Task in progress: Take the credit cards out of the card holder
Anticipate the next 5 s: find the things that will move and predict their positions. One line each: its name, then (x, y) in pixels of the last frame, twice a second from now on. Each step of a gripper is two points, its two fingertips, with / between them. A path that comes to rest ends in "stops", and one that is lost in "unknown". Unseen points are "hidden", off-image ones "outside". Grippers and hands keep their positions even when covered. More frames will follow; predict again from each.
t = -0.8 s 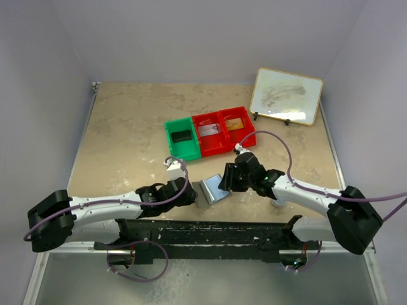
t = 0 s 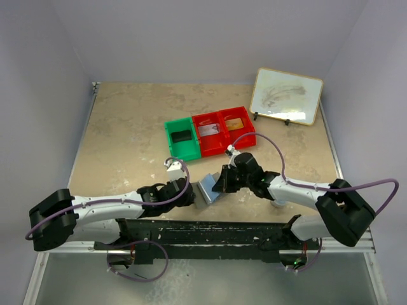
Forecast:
robot's left gripper: (194, 195)/(195, 195) (195, 193)/(196, 193) (192, 191)/(193, 191) (192, 191)/(193, 191) (192, 191)/(193, 191) (192, 191)/(193, 191) (192, 191)/(193, 191) (184, 197)/(185, 197) (166, 179)/(183, 177) (120, 160)/(139, 151) (95, 150)/(115, 136)
robot's right gripper: (213, 189)/(213, 189) (209, 193)/(209, 193) (216, 185)/(220, 185) (213, 186)/(221, 187) (208, 186)/(216, 189) (210, 184)/(217, 190) (209, 173)/(215, 179) (218, 163)/(222, 170) (230, 157)/(241, 162) (255, 130)/(276, 133) (273, 110)/(300, 112)

